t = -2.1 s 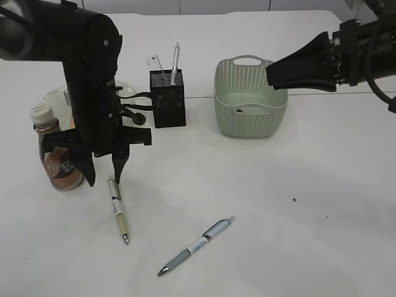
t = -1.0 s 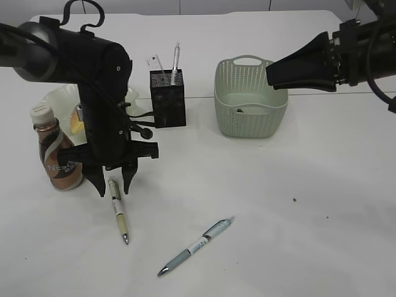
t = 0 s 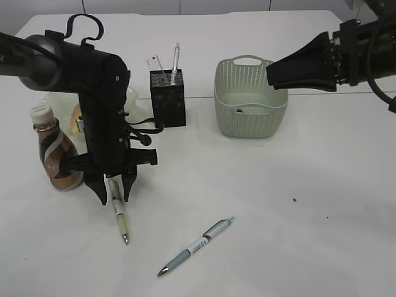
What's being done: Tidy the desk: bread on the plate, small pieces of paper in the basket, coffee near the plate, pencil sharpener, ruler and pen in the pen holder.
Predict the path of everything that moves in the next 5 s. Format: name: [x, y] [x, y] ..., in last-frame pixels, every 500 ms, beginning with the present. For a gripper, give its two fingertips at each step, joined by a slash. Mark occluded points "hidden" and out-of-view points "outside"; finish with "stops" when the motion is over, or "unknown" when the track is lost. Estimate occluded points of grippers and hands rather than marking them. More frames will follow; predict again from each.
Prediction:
yellow-green and white pen: [118, 211] [118, 211] [119, 211] [119, 211] [120, 211] [120, 212] [121, 211] [121, 211] [121, 211] [125, 194] [133, 162]
robot's left gripper: [108, 200]/[126, 197] [111, 205]/[128, 203] [113, 204]/[129, 202] [114, 205]/[129, 203] [117, 205]/[127, 203] [120, 204]/[125, 203] [120, 204]/[126, 203] [120, 204]/[126, 203] [121, 204]/[126, 204] [126, 183]/[131, 184] [131, 167]/[136, 167]

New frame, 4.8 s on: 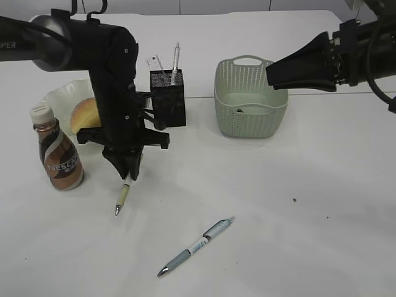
yellow-green and white pen: [128, 181] [141, 132] [155, 83] [166, 42] [167, 37] [166, 43] [165, 49] [167, 81] [167, 90] stops
robot's left gripper: [130, 175]/[135, 175] [141, 143]/[146, 144] [154, 80]/[159, 81] [164, 21]/[169, 21] [171, 31]/[175, 31] [167, 42]/[171, 43] [167, 47]/[171, 48] [162, 50]/[173, 51] [152, 40]/[165, 41] [146, 43]/[156, 45] [147, 111]/[157, 115]

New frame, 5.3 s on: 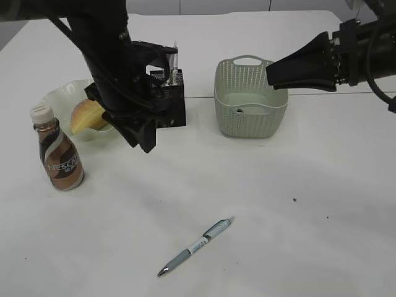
blue-grey pen: [196, 246] [196, 246] [196, 246] [196, 246] [196, 246] [196, 246] [195, 245] [195, 245] [196, 235] [203, 199] [207, 131]
robot's left gripper: [142, 144]/[153, 148] [182, 169]/[195, 178] [196, 194]/[209, 204] [202, 212]/[215, 222] [194, 236]/[206, 246] [197, 236]/[209, 246] [196, 242]/[207, 251] [197, 246]/[200, 249] [200, 236]/[202, 239] [206, 198]/[209, 200] [211, 132]/[214, 134]
robot's right gripper: [267, 76]/[271, 80] [306, 65]/[310, 70] [311, 103]/[318, 107] [317, 111]/[325, 115] stops

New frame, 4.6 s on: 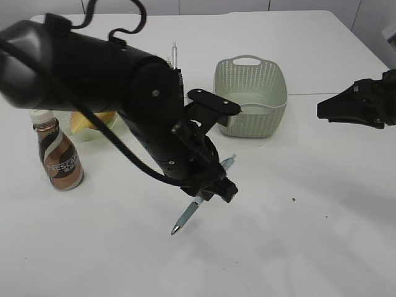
blue-grey pen: [204, 194] [204, 121] [175, 39] [164, 17] [163, 36] [166, 44] [166, 49] [166, 61] [163, 90] stops
robot's left gripper: [207, 192]/[210, 194] [211, 120]/[214, 121] [180, 27]/[184, 28] [168, 7]/[171, 7] [168, 34]/[171, 34] [172, 48]/[175, 48] [171, 51]/[174, 51] [171, 53]/[174, 53] [166, 59]/[178, 60] [163, 58]/[176, 60] [147, 67]/[160, 70]
robot's right gripper: [317, 112]/[326, 115] [317, 112]/[326, 115] [317, 112]/[326, 115] [317, 112]/[326, 115] [318, 112]/[327, 115] [318, 112]/[327, 115] [318, 111]/[328, 115] [321, 111]/[330, 114] [321, 110]/[331, 114] [321, 109]/[331, 113] [312, 98]/[322, 101]

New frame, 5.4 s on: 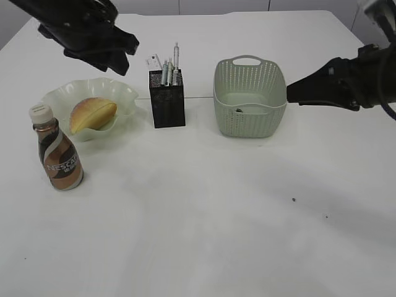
robot's left gripper: [111, 65]/[126, 69] [65, 17]/[83, 20] outside/[9, 50] outside stops
robot's right gripper: [285, 95]/[294, 97] [273, 93]/[281, 94] [282, 109]/[290, 110] [285, 146]/[293, 145] [286, 148]/[293, 147] [286, 150]/[293, 147] [288, 144]/[297, 142] [293, 136]/[303, 134] [304, 162]/[316, 161] [303, 169]/[314, 164] [315, 175]/[328, 170]

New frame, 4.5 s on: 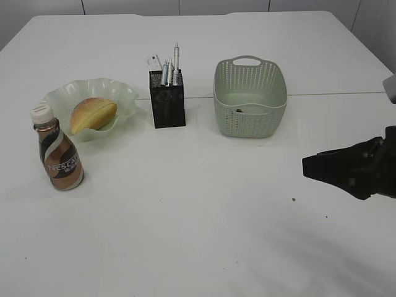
robot's right gripper: [303, 169]/[314, 164] [315, 174]/[328, 170] [334, 141]/[349, 140] [357, 145]/[375, 140] [361, 160]/[378, 151] outside outside outside stops

